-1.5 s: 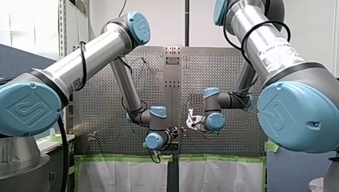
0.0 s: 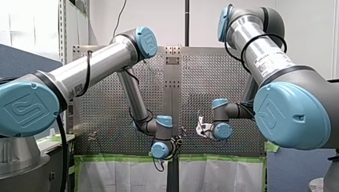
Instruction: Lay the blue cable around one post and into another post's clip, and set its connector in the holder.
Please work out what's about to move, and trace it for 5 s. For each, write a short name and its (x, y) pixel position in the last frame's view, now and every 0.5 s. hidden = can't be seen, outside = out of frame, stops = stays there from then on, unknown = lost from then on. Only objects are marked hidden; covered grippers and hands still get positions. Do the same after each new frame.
robot's left gripper: (180, 141) (178, 138) (177, 136) (176, 137) (174, 134) (175, 133) (175, 133) (175, 138) (174, 138) (175, 139) (175, 134)
robot's right gripper: (212, 132) (216, 131) (218, 130) (218, 134) (220, 134) (226, 133) (227, 134) (226, 135) stops

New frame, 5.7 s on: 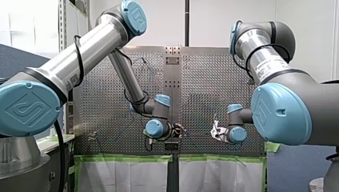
blue cable: (167, 130) (167, 130) (167, 129) (167, 129) (165, 128) (163, 126) (160, 124) (156, 122) (154, 116) (154, 112) (154, 110)
robot's left gripper: (179, 132) (180, 132) (180, 132) (180, 130) (175, 127) (164, 121) (162, 100) (149, 86) (136, 72) (133, 55) (133, 64)

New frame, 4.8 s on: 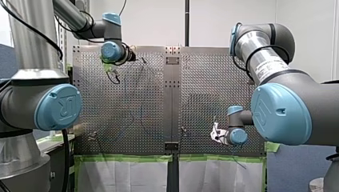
blue cable: (154, 110) (154, 111) (154, 111) (154, 111) (154, 111) (154, 111) (155, 111) (157, 109) (158, 108) (160, 106) (162, 104)
robot's left gripper: (133, 56) (133, 69) (126, 66) (126, 67) (125, 64) (130, 66) (131, 68) (131, 69) (133, 75) stops
robot's right gripper: (225, 140) (224, 139) (222, 139) (222, 139) (222, 139) (222, 139) (223, 139) (226, 135) (232, 123) (236, 104) (240, 92)

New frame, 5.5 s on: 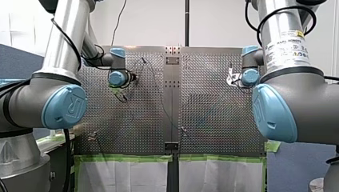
robot's right gripper: (245, 83) (249, 82) (254, 81) (258, 81) (254, 83) stops

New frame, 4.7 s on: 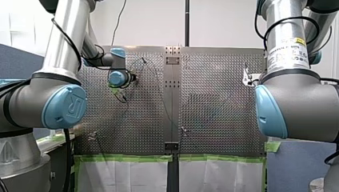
robot's left gripper: (133, 76) (133, 76) (133, 76) (133, 76) (133, 76) (134, 77) (132, 73) (128, 73) (130, 69) (130, 64) (125, 42)

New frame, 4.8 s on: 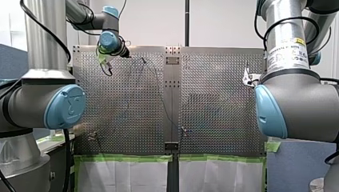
robot's left gripper: (126, 53) (128, 40) (136, 41) (136, 45) (134, 50) (130, 54) (126, 51) (125, 50) (125, 50) (129, 49) (140, 71)

